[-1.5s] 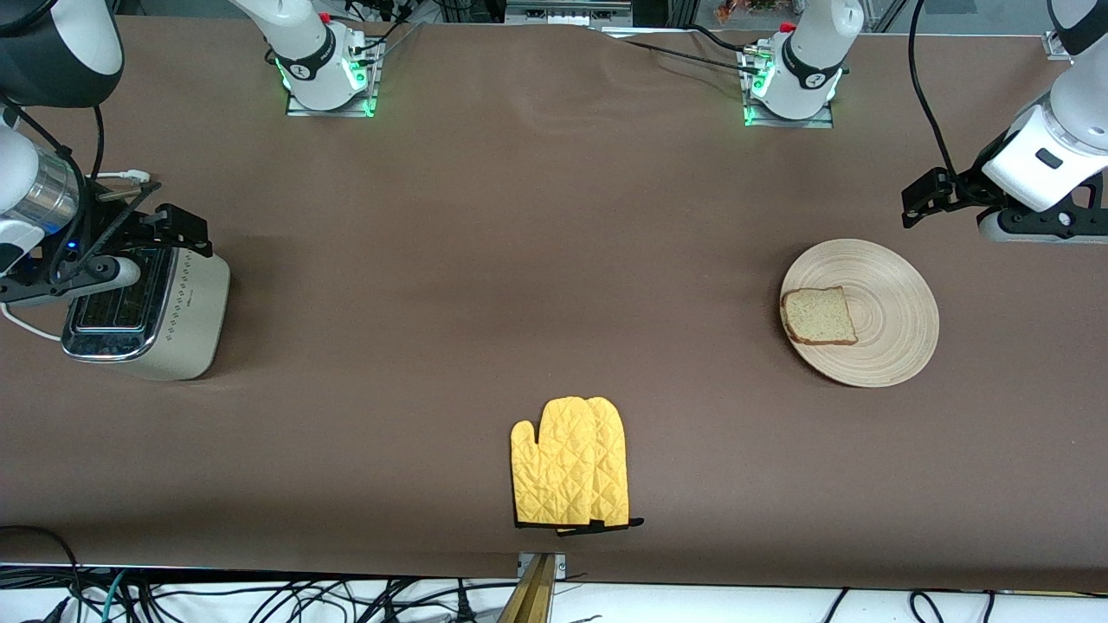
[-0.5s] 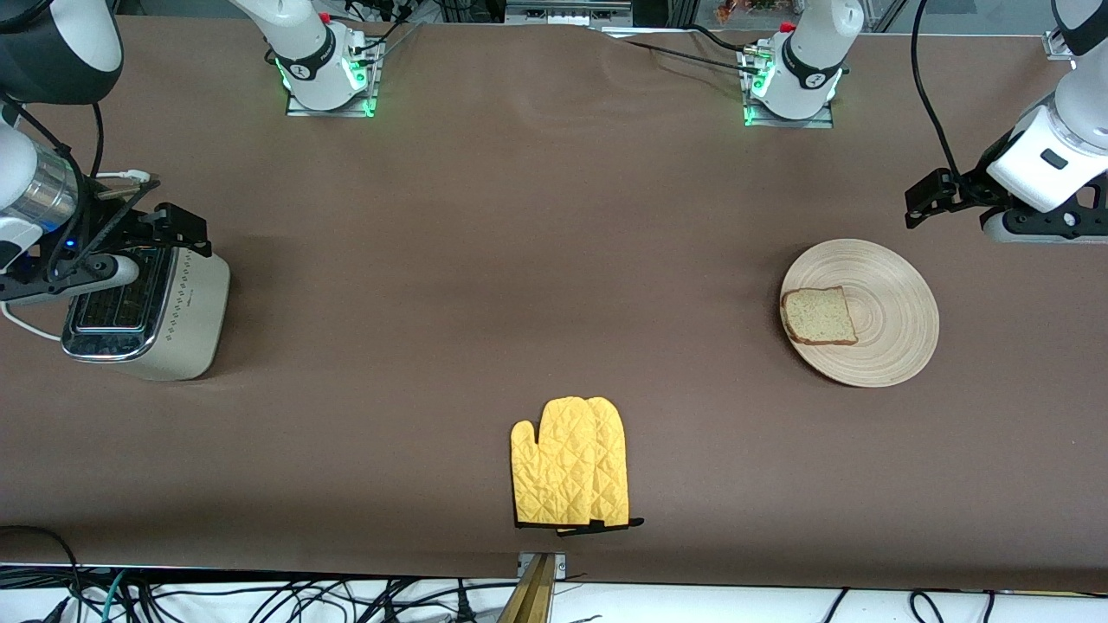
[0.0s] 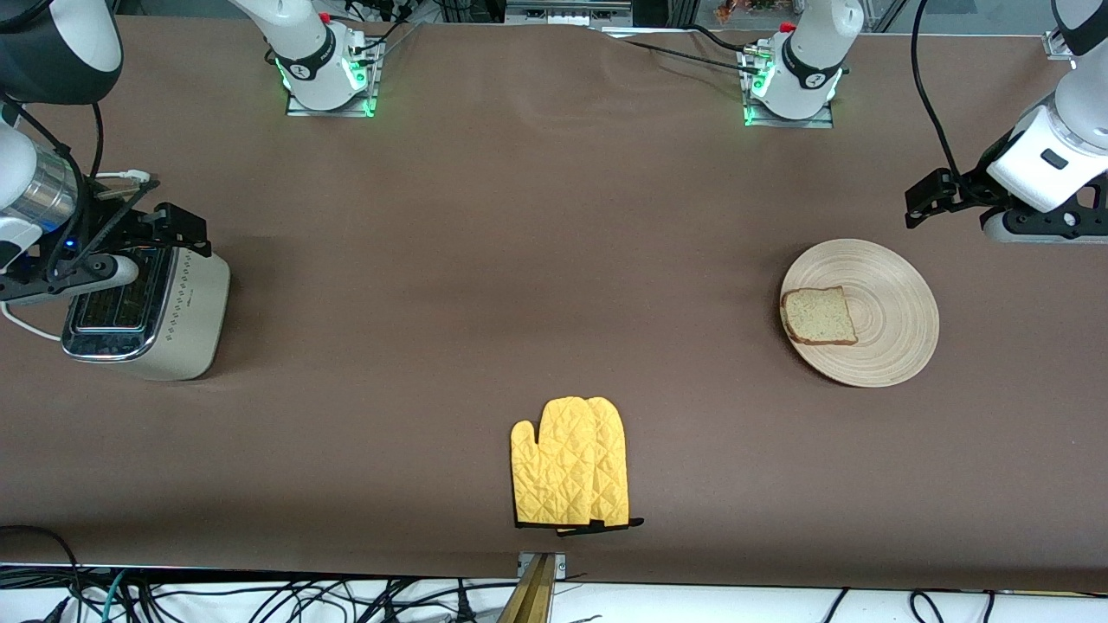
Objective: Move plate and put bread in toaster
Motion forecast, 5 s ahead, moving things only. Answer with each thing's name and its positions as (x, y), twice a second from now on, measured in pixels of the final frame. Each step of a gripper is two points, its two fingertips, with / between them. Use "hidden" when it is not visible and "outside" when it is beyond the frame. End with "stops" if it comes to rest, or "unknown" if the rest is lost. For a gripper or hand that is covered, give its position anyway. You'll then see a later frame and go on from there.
robot's left gripper: (911, 221)/(979, 222) (912, 221)/(980, 222) (912, 222)/(981, 222) (912, 222)/(981, 222) (923, 224)/(990, 223) (959, 237)/(1005, 237) (967, 259)/(993, 273) (950, 267)/(961, 283) (951, 284)/(960, 298) (930, 300)/(934, 309) (915, 305)/(917, 309)

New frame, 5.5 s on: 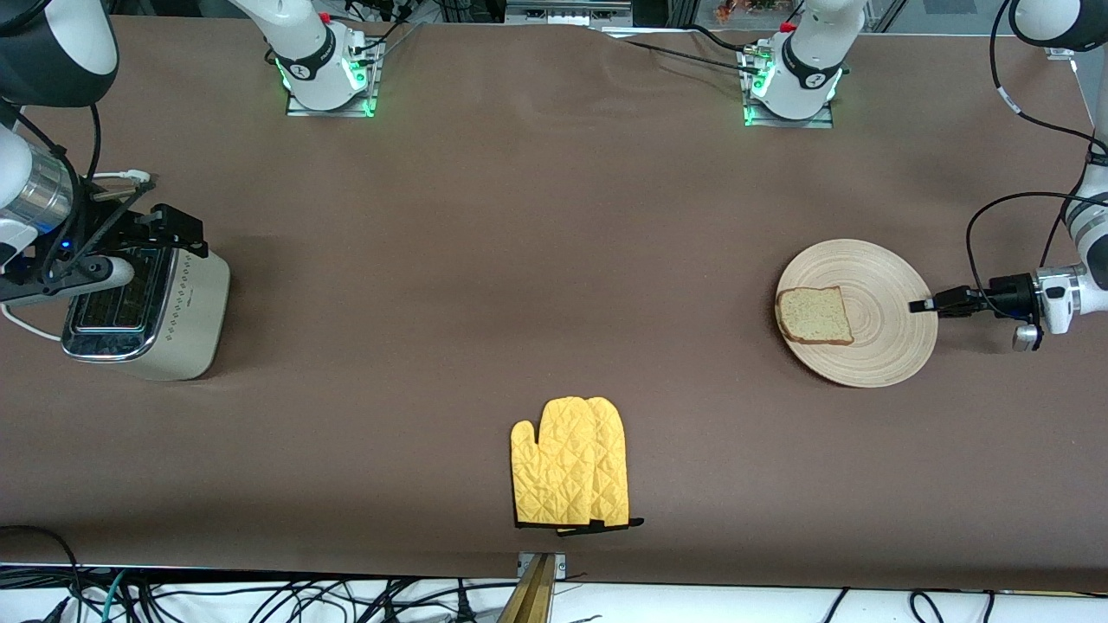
round wooden plate: (857, 313) (773, 312) (689, 310) (643, 312) (622, 317) (601, 321) stops
slice of bread: (814, 315) (730, 309) (646, 303) (600, 305) (580, 312) (559, 319) stops
robot's left gripper: (912, 308)/(912, 309) (858, 314)/(858, 317) (753, 313)/(753, 316) (694, 328)/(695, 330) (655, 329)/(656, 331) (656, 326)/(666, 334) (745, 316)/(766, 335) (834, 295)/(874, 318) (914, 238)/(976, 259) (950, 228)/(1020, 239) (950, 227)/(1019, 235)
robot's right gripper: (140, 265)/(204, 252) (139, 265)/(203, 252) (140, 265)/(204, 252) (139, 266)/(203, 253) (139, 266)/(203, 253) (140, 266)/(203, 254) (137, 268)/(200, 257) (145, 280)/(208, 272) (240, 276)/(299, 261) (392, 298)/(444, 296) (478, 301)/(524, 307)

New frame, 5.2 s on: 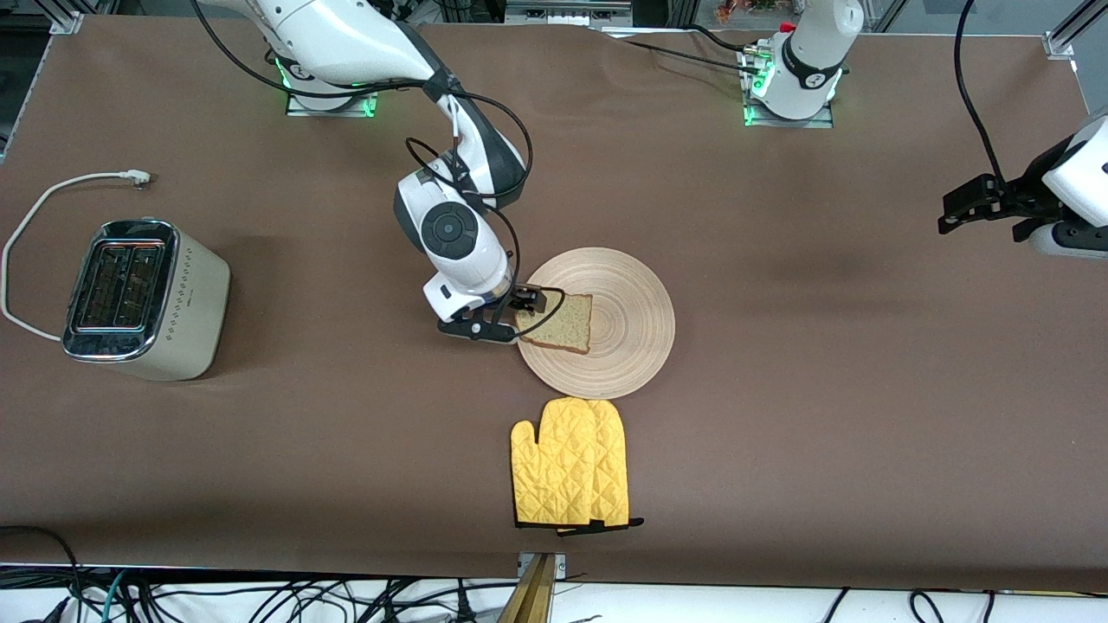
slice of bread: (554, 320) (554, 320) (553, 321) (551, 323) (538, 322) (504, 318) (398, 318) (229, 300) (181, 293) (136, 286) (91, 279)
robot's right gripper: (485, 303)/(531, 310) (496, 307)/(533, 313) (509, 311)/(525, 313) (516, 312)/(518, 312) (515, 310)/(517, 311) (485, 303)/(486, 303) (367, 308)/(369, 308) (186, 301)/(189, 300) (75, 289)/(77, 288) outside (28, 273)/(31, 273)

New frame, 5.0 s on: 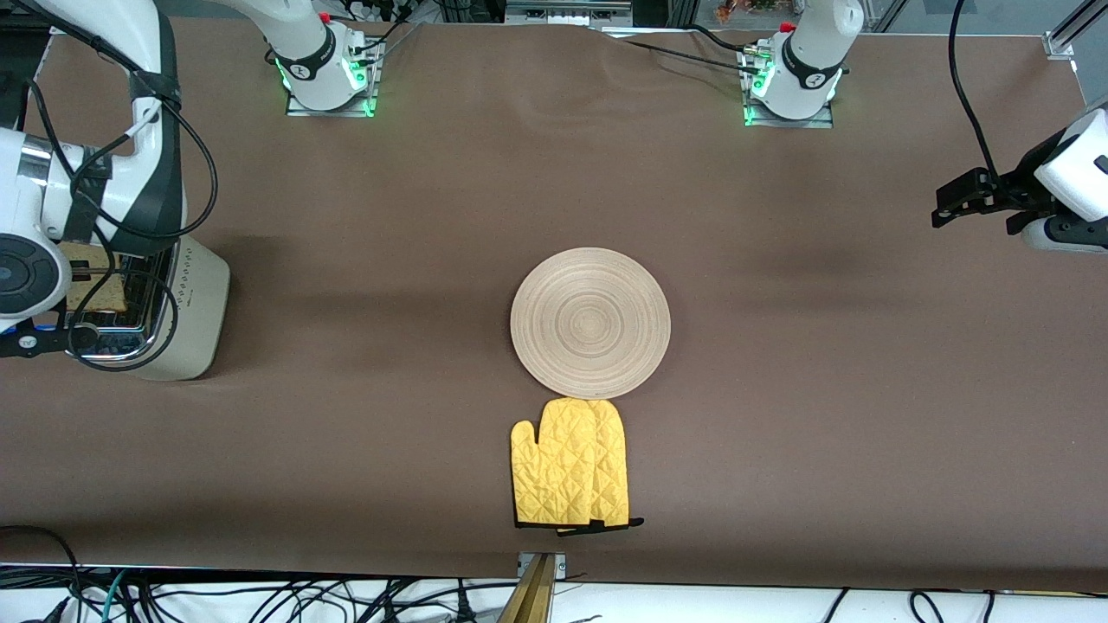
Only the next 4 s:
slice of bread: (90, 279) (101, 283) (110, 286) (118, 288) stops
robot's right gripper: (28, 273)/(31, 273) (35, 273)/(37, 273) (50, 278)/(53, 278) (60, 285)/(63, 285) (59, 293)/(98, 293) (47, 299)/(126, 300) (76, 281)/(155, 278) (123, 245)/(190, 236) (135, 202)/(199, 193)

